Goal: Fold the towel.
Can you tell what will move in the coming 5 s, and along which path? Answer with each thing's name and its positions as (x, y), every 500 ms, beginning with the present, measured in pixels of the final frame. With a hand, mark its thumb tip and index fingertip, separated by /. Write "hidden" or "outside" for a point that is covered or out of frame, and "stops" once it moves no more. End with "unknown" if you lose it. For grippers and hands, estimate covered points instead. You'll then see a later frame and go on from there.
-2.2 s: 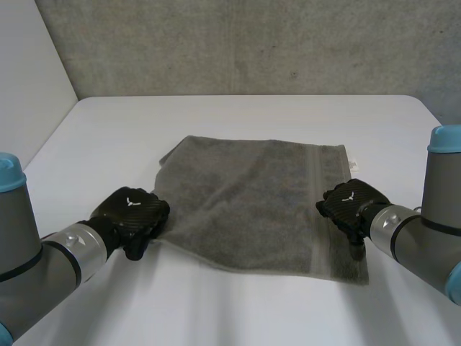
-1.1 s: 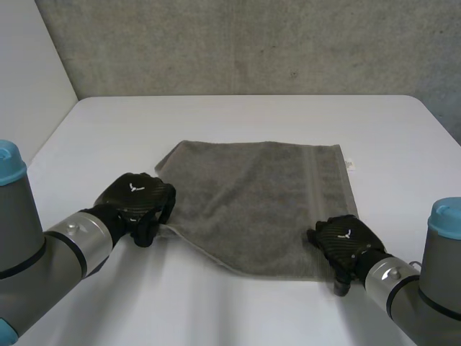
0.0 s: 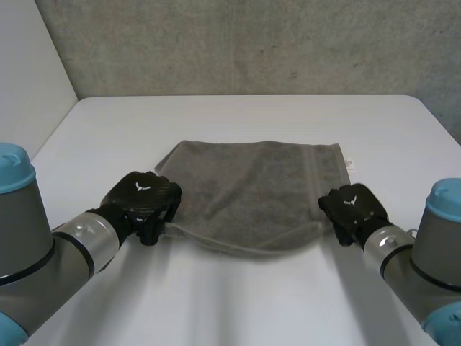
gray towel: (251, 196) (259, 177) (304, 174) (347, 160) (364, 159) (317, 119) (241, 50) (215, 138) (220, 201) (227, 206) (230, 208)
left hand: (158, 232)/(170, 218) (161, 194)/(178, 163) (183, 221)/(204, 172) (221, 218)/(243, 152) (266, 213)/(278, 165) outside outside (174, 162)/(192, 128) (178, 253)/(207, 196) (146, 268)/(176, 201) (114, 286)/(144, 221)
right hand: (342, 239)/(325, 209) (357, 164)/(339, 132) (358, 164)/(337, 127) (410, 97)/(390, 50) (426, 71)/(408, 26) outside outside (340, 146)/(324, 118) (366, 211)/(351, 184) (389, 211)/(376, 184) (394, 212)/(381, 184)

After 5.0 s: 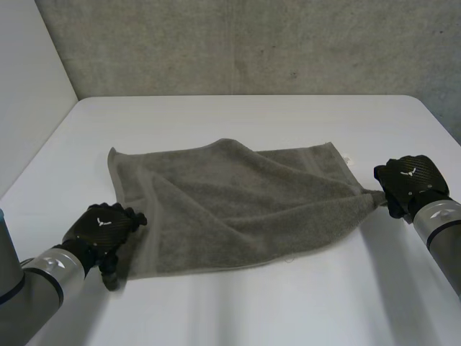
gray towel: (230, 208) (230, 207) (231, 205) (238, 195) (247, 184) (247, 119) (236, 51) (231, 180) (248, 195) (257, 202) (255, 199)
left hand: (114, 286)/(144, 221) (118, 276)/(142, 223) (121, 262)/(140, 226) (105, 200)/(120, 172) (82, 136)/(95, 103) (68, 97)/(81, 61) outside (107, 200)/(115, 182) (97, 207)/(107, 184) (100, 200)/(109, 176) (114, 185)/(118, 156)
right hand: (394, 212)/(381, 184) (394, 213)/(381, 185) (393, 213)/(380, 185) (409, 166)/(395, 137) (429, 106)/(414, 77) (441, 71)/(425, 41) outside (366, 198)/(352, 177) (406, 203)/(387, 183) (411, 194)/(392, 175) (384, 179)/(371, 147)

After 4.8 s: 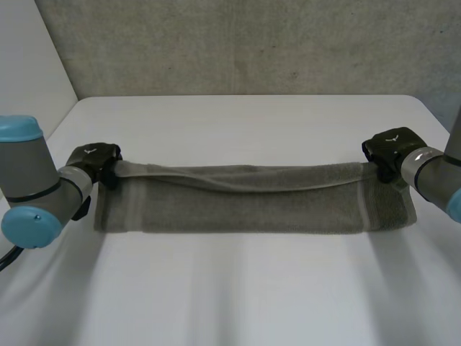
gray towel: (255, 199) (255, 198) (255, 199) (255, 199) (258, 202) (263, 205) (265, 208) (265, 208) (260, 208) (247, 209) (234, 210)
left hand: (112, 183)/(118, 163) (117, 189)/(118, 146) (117, 192)/(124, 143) (134, 207)/(141, 157) (138, 212)/(146, 162) (138, 214)/(146, 164) (145, 217)/(155, 164) (187, 215)/(202, 162) (206, 219)/(221, 174) (199, 216)/(213, 167) (193, 212)/(205, 160)
right hand: (382, 177)/(370, 156) (387, 182)/(374, 132) (397, 183)/(380, 123) (393, 221)/(375, 182) (339, 222)/(327, 194) (272, 214)/(270, 194) (220, 227)/(196, 187) (312, 217)/(285, 159) (332, 241)/(313, 193) (304, 233)/(283, 180) (275, 224)/(252, 168)

